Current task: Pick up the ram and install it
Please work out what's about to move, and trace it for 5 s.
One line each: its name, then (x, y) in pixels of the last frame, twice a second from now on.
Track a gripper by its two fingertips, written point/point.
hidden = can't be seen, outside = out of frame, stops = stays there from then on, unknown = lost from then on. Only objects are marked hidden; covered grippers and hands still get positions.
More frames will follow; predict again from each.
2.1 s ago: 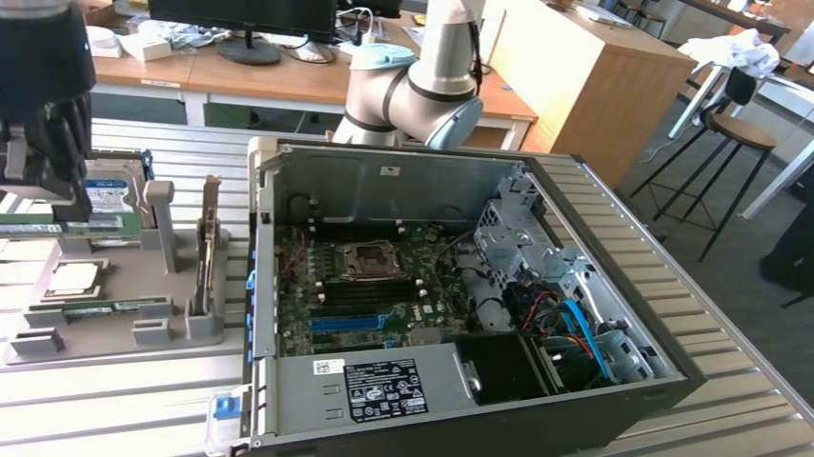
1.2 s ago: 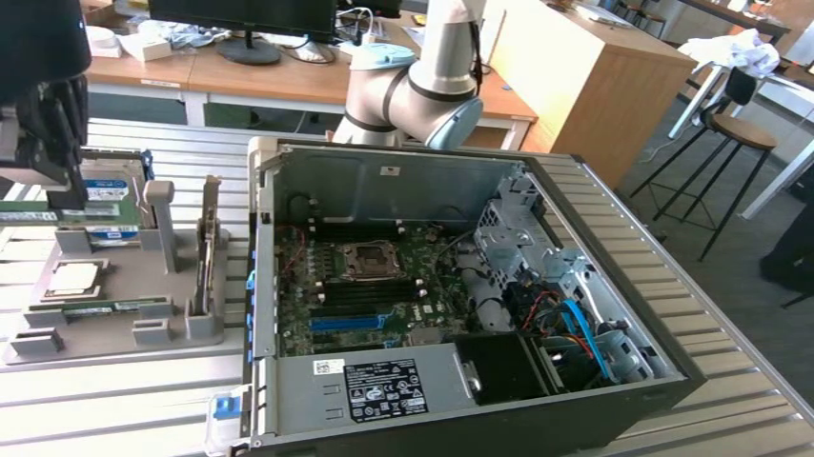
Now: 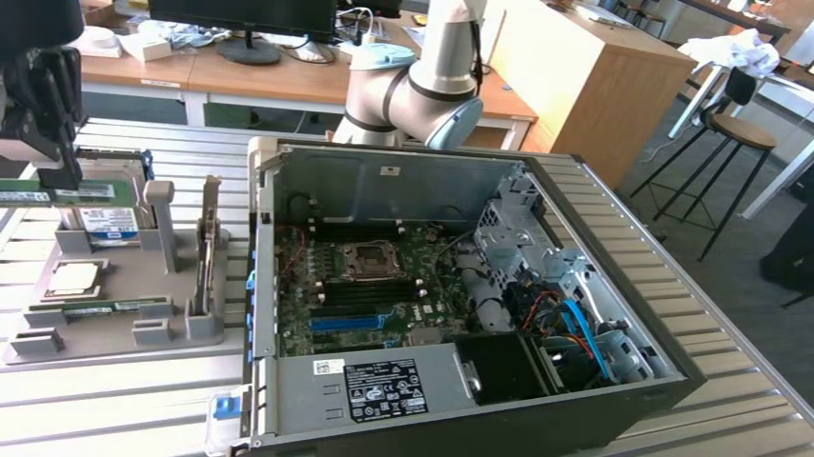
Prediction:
green RAM stick: (41, 193) (39, 190) (39, 188) (41, 187) (42, 186) (46, 185) (52, 185) (62, 185) (72, 186) (82, 187) (91, 187)
gripper: (63, 183)/(63, 185) (62, 179)/(61, 180) (60, 175)/(60, 177) (60, 175)/(60, 176) (62, 175)/(62, 176) (69, 175)/(69, 176) (77, 175)/(77, 176) (86, 176)/(86, 177) (98, 176)/(98, 177) (105, 176)/(105, 177) (114, 177)/(114, 178)

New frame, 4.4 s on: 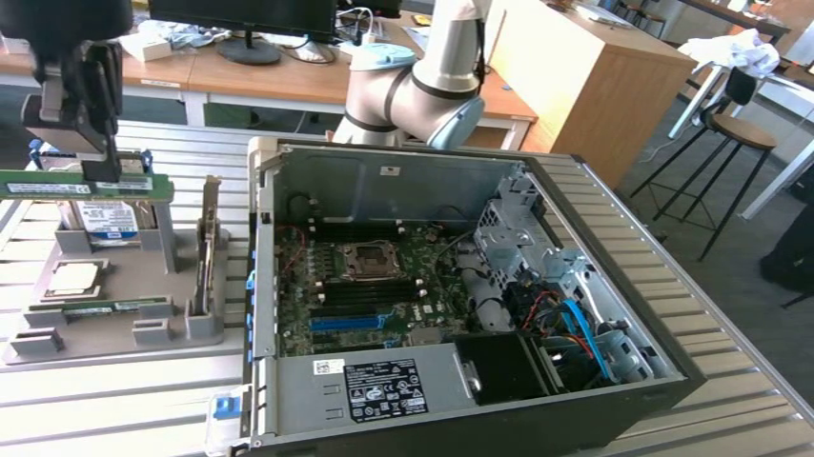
green RAM stick: (80, 187) (89, 187) (99, 187) (108, 187) (123, 187) (142, 188) (158, 188) (172, 189) (187, 189) (203, 189) (218, 190)
gripper: (104, 176)/(104, 177) (112, 176)/(111, 177) (124, 177)/(124, 178) (138, 177)/(138, 178) (154, 178)/(153, 179) (169, 178)/(169, 179) (185, 179)/(185, 180) (200, 180)/(200, 181) (215, 180)/(215, 181) (231, 181)/(231, 182) (244, 182)/(244, 182)

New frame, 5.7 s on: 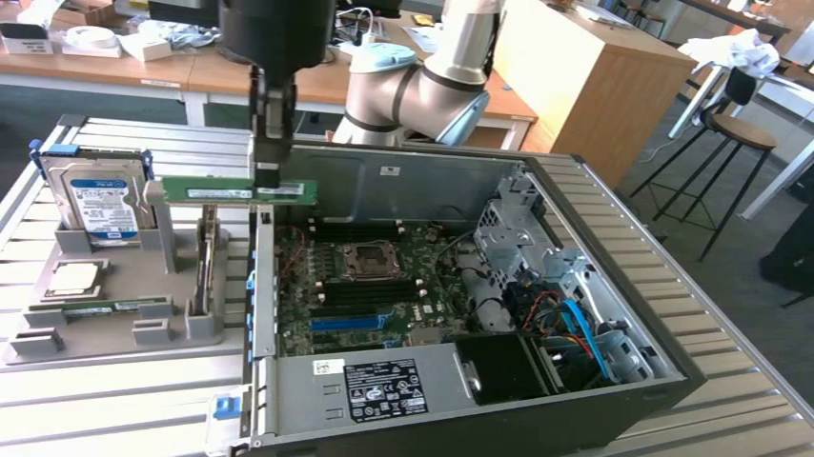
green RAM stick: (239, 192) (252, 192) (268, 192) (281, 193) (297, 194) (314, 195) (328, 196) (342, 197) (355, 198) (366, 198) (377, 199)
gripper: (264, 183)/(264, 184) (279, 184)/(279, 185) (293, 185)/(293, 185) (308, 185)/(308, 186) (324, 186)/(324, 187) (340, 187)/(340, 188) (354, 188)/(354, 189) (367, 189)/(367, 190) (379, 190)/(379, 191) (391, 191)/(391, 192) (402, 192)/(402, 193)

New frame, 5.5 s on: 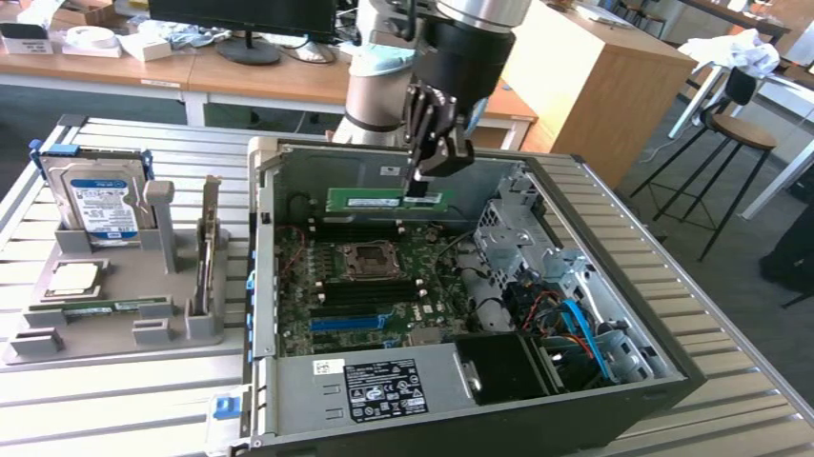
green RAM stick: (388, 199) (396, 200) (404, 201) (408, 202) (408, 199) (407, 196) (405, 193) (404, 189) (402, 186) stops
gripper: (413, 193)/(413, 194) (422, 193)/(422, 194) (430, 194)/(430, 195) (432, 194)/(432, 195) (431, 192)/(432, 193) (429, 189)/(430, 189) (427, 185)/(428, 186) (426, 181)/(426, 182) (424, 177)/(424, 178) stops

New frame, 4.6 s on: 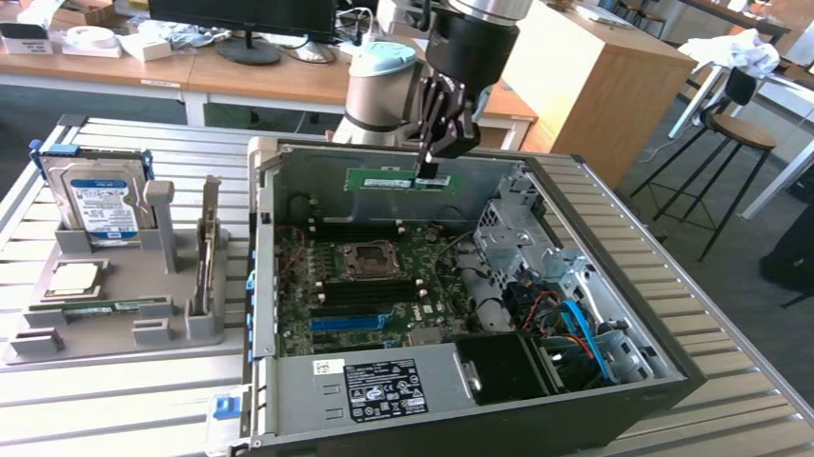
green RAM stick: (401, 182) (400, 184) (399, 186) (399, 188) (398, 190) (396, 197) (395, 203) (393, 207) stops
gripper: (422, 174)/(422, 175) (421, 173)/(422, 174) (421, 173)/(422, 174) (420, 179)/(420, 180) (418, 185)/(418, 186) (416, 191)/(416, 192) (414, 197)/(415, 197) stops

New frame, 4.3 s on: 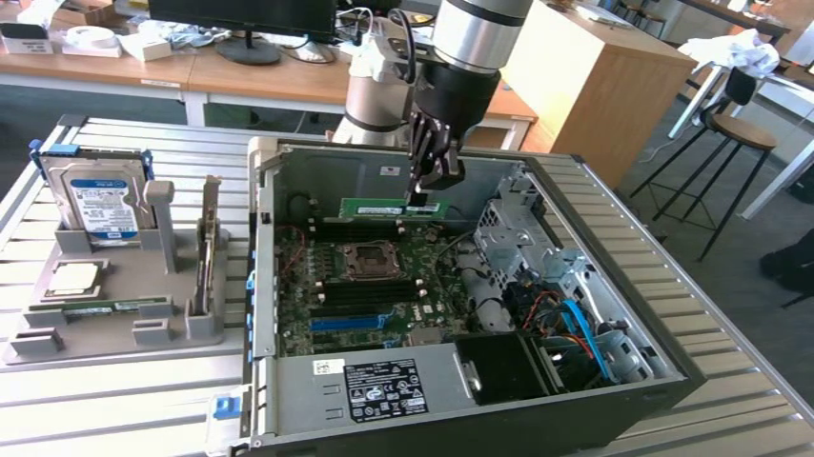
green RAM stick: (393, 209) (393, 209) (393, 211) (391, 216) (390, 221) (389, 225) (388, 230) stops
gripper: (413, 202)/(413, 203) (413, 202)/(413, 203) (413, 203)/(413, 203) (411, 208)/(412, 209) (410, 213)/(410, 214) (408, 219)/(408, 219) (407, 223)/(407, 224) stops

